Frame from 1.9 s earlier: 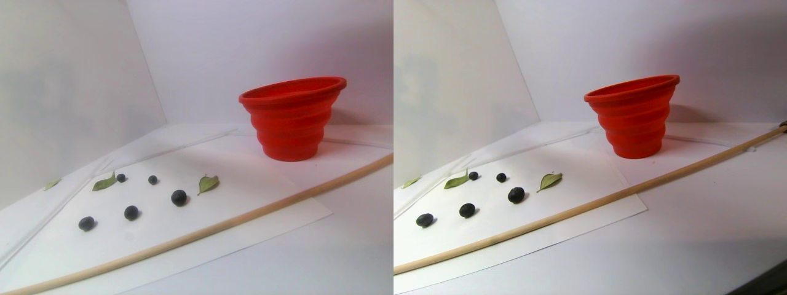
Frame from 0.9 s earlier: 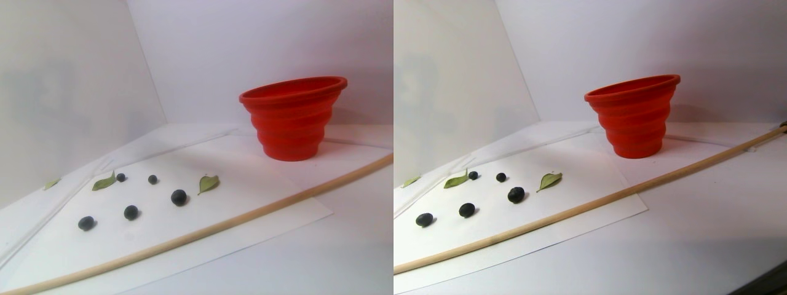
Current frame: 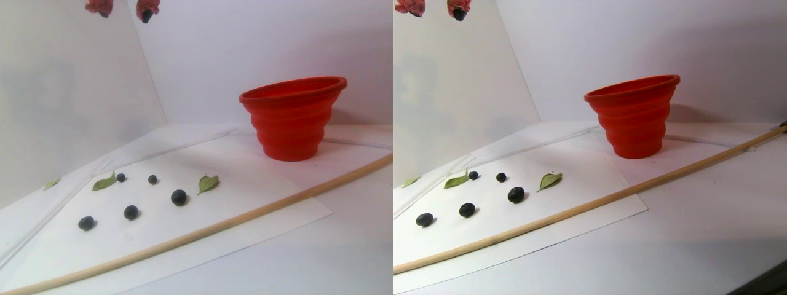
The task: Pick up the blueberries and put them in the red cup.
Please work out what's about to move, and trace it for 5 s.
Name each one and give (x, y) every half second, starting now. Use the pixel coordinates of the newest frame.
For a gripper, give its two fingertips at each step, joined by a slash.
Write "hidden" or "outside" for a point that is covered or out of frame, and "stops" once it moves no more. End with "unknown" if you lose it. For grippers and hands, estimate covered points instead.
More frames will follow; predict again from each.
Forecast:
black gripper with pink fingertips: (105, 15)/(145, 20) (110, 38)/(146, 41) (115, 62)/(147, 63) (114, 88)/(146, 87) (113, 108)/(144, 105) (123, 128)/(153, 122) (132, 147)/(160, 137) (140, 163)/(167, 148) (151, 179)/(176, 161) (157, 194)/(183, 173) (159, 203)/(184, 181)

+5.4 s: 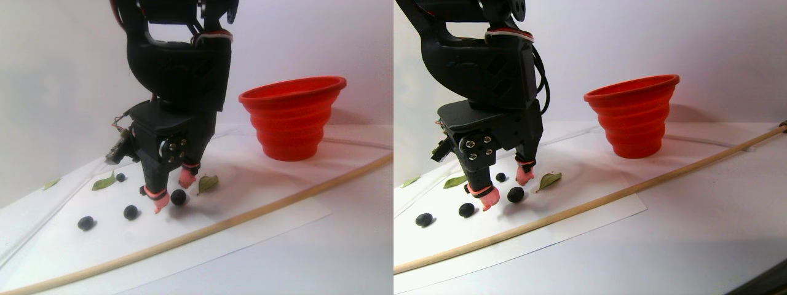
large blueberry: (178, 197) (178, 197) (178, 197) (179, 191) (179, 184) (180, 166) (186, 139) (197, 111) (209, 90) (232, 81) (255, 73)
black gripper with pink fingertips: (161, 210)/(186, 187) (163, 213)/(187, 190) (165, 215)/(188, 193) (167, 206)/(187, 187) (168, 196)/(187, 179) (167, 176)/(188, 161) (174, 147)/(195, 135) (186, 119)/(205, 108) (198, 97)/(218, 86) (221, 89)/(241, 78) (244, 81)/(264, 69)

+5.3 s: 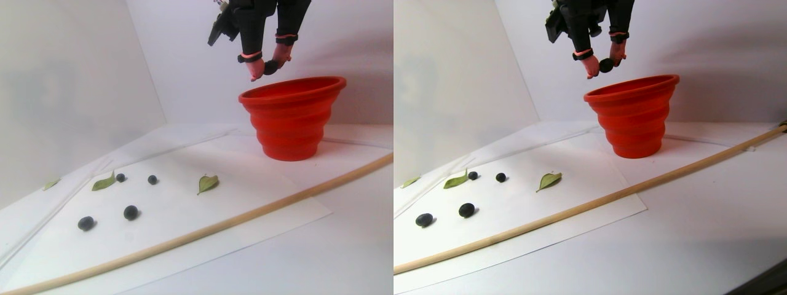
black gripper with pink fingertips: (258, 76)/(278, 64) (236, 80)/(257, 69) (213, 84)/(235, 75) (191, 88)/(214, 80) (170, 101)/(194, 95) (149, 125)/(175, 117) (144, 140)/(170, 132) (143, 159)/(168, 147) (143, 170)/(166, 157) (140, 178)/(163, 165) (141, 183)/(163, 170)

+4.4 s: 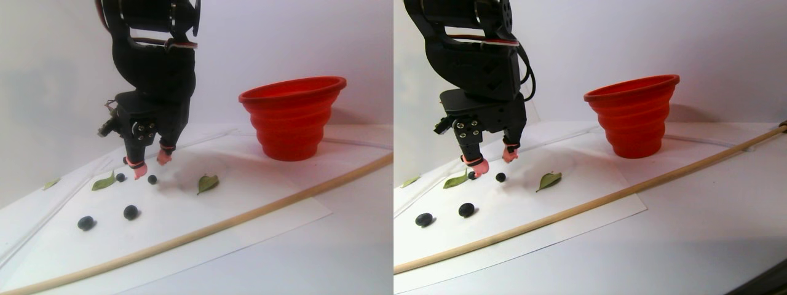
small blueberry: (153, 179) (153, 179) (153, 179) (153, 179) (153, 179) (153, 179) (155, 170) (169, 149) (178, 133) (191, 113) (204, 93)
black gripper with pink fingertips: (140, 177)/(162, 163) (141, 183)/(164, 170) (141, 184)/(162, 172) (140, 191)/(161, 177) (144, 189)/(159, 177) (146, 187)/(159, 177) (148, 177)/(161, 166) (160, 155)/(175, 145) (170, 139)/(184, 129) (182, 120)/(198, 110) (195, 100)/(211, 90)

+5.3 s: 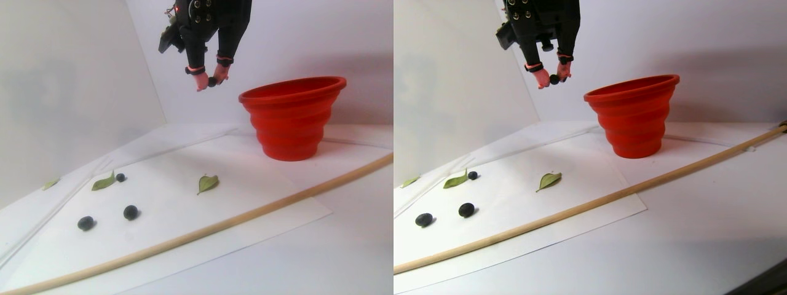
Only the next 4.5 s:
small blueberry: (211, 81) (236, 74) (255, 71) hidden hidden hidden hidden hidden hidden hidden
black gripper with pink fingertips: (203, 88)/(219, 79) (226, 81)/(243, 71) (245, 78)/(262, 67) (246, 78)/(265, 68) (226, 81)/(247, 71) (192, 84)/(214, 76) (160, 95)/(183, 89) (135, 118)/(161, 112) (123, 141)/(149, 133) (117, 166)/(144, 154)

